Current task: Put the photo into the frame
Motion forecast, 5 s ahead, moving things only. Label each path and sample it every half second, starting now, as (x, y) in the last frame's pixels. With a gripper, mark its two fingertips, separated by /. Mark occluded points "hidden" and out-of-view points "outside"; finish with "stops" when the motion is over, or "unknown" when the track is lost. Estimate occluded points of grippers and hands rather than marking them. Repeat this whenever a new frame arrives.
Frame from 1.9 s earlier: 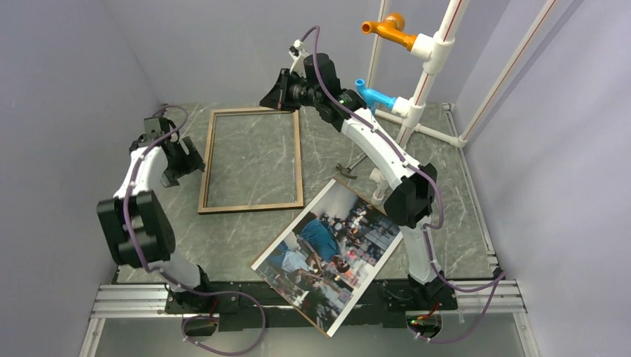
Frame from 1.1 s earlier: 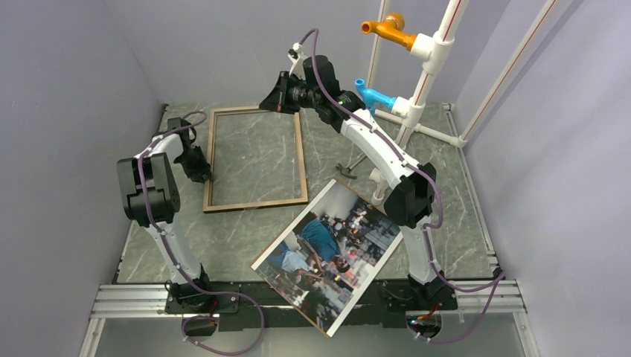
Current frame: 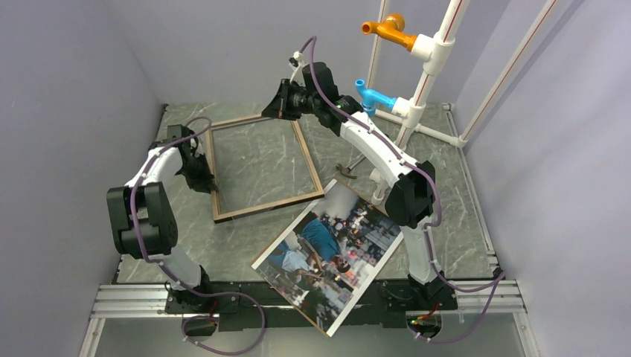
wooden picture frame: (263, 166) (279, 186) (283, 193) stops
clear glazing pane: (268, 131) (271, 142) (273, 147) (274, 152) (275, 153) (276, 157) (276, 160) (276, 164) (277, 168) stops
robot's left gripper: (215, 191)/(217, 189) (230, 211)/(232, 210) (226, 225)/(245, 219) (203, 212)/(223, 202) (204, 207)/(221, 198) (205, 207)/(219, 198) (206, 208)/(219, 201) (213, 210)/(225, 204) (219, 201)/(229, 195) (226, 207)/(235, 203) (225, 208)/(230, 206)
robot's right gripper: (264, 113)/(264, 113) (269, 121)/(269, 121) (271, 127)/(271, 127) (274, 130)/(274, 130) (279, 127)/(279, 127) (286, 130)/(286, 130) (287, 134)/(287, 134) (286, 139)/(286, 139) (289, 149)/(289, 149) stops

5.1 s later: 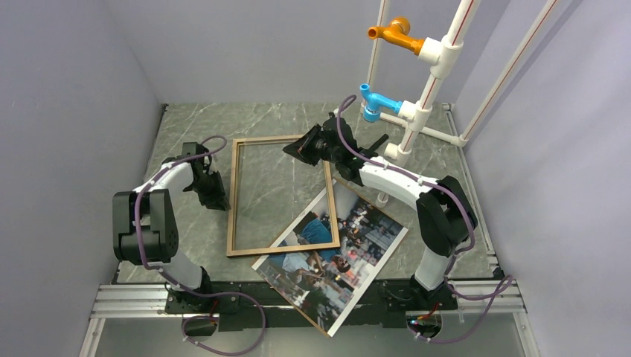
robot's right gripper: (284, 150)/(284, 150) (283, 150)/(283, 151) (282, 148)/(282, 148) (283, 149)/(283, 149) (284, 150)/(284, 150) (284, 149)/(284, 149) (290, 153)/(290, 153) (291, 154)/(291, 154) (290, 149)/(290, 149) (292, 152)/(292, 152) (298, 151)/(298, 151)

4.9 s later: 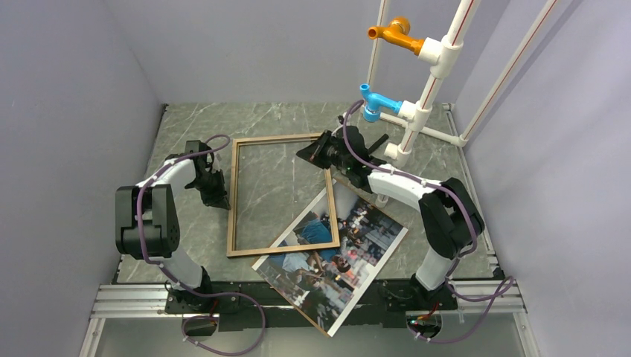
clear glazing pane: (280, 176) (279, 174) (278, 174) (278, 174) (277, 174) (278, 176) (279, 178) (281, 181) (282, 184) (282, 187) (282, 190)
robot's right gripper: (298, 153)/(298, 153) (296, 149)/(296, 149) (293, 150)/(294, 150) (292, 148)/(292, 148) (290, 148)/(290, 148) (289, 148)/(289, 148) (295, 156)/(295, 157) (299, 160)/(299, 160) (303, 165)/(303, 165) (302, 171)/(305, 174) (295, 176)/(310, 185)

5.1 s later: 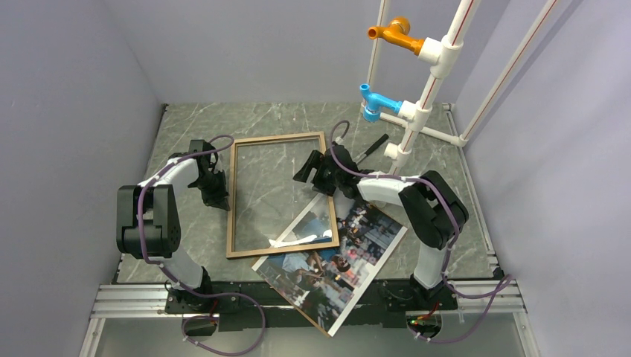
wooden picture frame: (282, 192) (282, 192) (282, 192) (282, 192) (282, 192) (281, 192) (261, 188) (253, 181) (248, 173) (245, 169) (245, 168)
clear glazing pane: (282, 190) (282, 191) (282, 192) (282, 192) (282, 192) (281, 192) (261, 188) (253, 181) (248, 173) (245, 169) (245, 168)
robot's left gripper: (229, 209)/(229, 209) (229, 209)/(229, 209) (230, 209)/(230, 209) (230, 208)/(230, 208) (224, 203)/(233, 201) (215, 182)/(241, 179) (221, 206)/(245, 204) (223, 212)/(246, 209) (226, 221)/(248, 217) (232, 226)/(253, 222) (246, 234)/(268, 229)
robot's right gripper: (294, 178)/(311, 188) (296, 182)/(318, 191) (300, 180)/(323, 189) (307, 177)/(331, 186) (314, 185)/(339, 192) (308, 203)/(334, 209) (295, 196)/(313, 200) (298, 191)/(302, 192) (293, 182)/(297, 183) (289, 180)/(294, 181) (287, 186)/(311, 192)

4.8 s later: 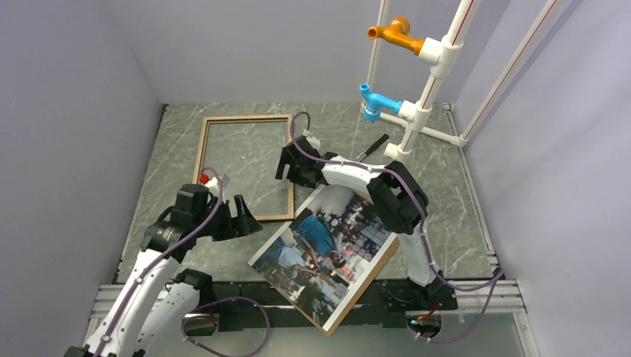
printed photo: (325, 251) (325, 251) (326, 250) (330, 251) (335, 253) (337, 254) (338, 256) (337, 257) (327, 253) (330, 256) (336, 263)
robot's left gripper: (240, 231)/(261, 227) (255, 238)/(278, 236) (258, 242)/(281, 241) (276, 246)/(297, 249) (287, 251)/(305, 254) (286, 252)/(303, 255) (286, 252)/(303, 254) (285, 257)/(301, 260) (285, 256)/(303, 260) (286, 252)/(304, 257) (285, 227)/(307, 232)
robot's right gripper: (277, 177)/(299, 183) (308, 205)/(334, 211) (347, 241)/(370, 250) (364, 258)/(388, 271) (367, 260)/(389, 274) (369, 258)/(391, 271) (372, 253)/(394, 267) (371, 251)/(392, 265) (358, 246)/(375, 260) (352, 241)/(368, 255) (341, 241)/(357, 254)

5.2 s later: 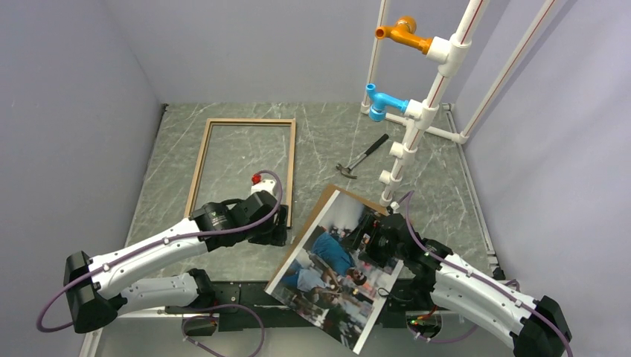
printed photo: (339, 267) (339, 267) (339, 267) (335, 266) (326, 263) (319, 262) (319, 261) (319, 260) (320, 257) (325, 249) (331, 238)
brown backing board: (338, 261) (338, 261) (338, 261) (335, 261) (328, 260) (321, 260) stops
robot's left gripper: (260, 233)/(286, 236) (262, 248)/(287, 253) (276, 255)/(299, 260) (283, 251)/(306, 256) (294, 255)/(314, 259) (286, 251)/(307, 255) (279, 257)/(300, 260) (283, 257)/(303, 259) (287, 256)/(307, 259) (298, 239)/(320, 246) (278, 210)/(305, 214)
robot's right gripper: (341, 242)/(358, 255) (352, 244)/(374, 256) (376, 244)/(403, 258) (375, 249)/(401, 265) (359, 251)/(384, 266) (354, 244)/(377, 259) (354, 245)/(375, 261) (361, 236)/(373, 250) (361, 245)/(366, 249) (365, 225)/(365, 225) (367, 211)/(367, 211)

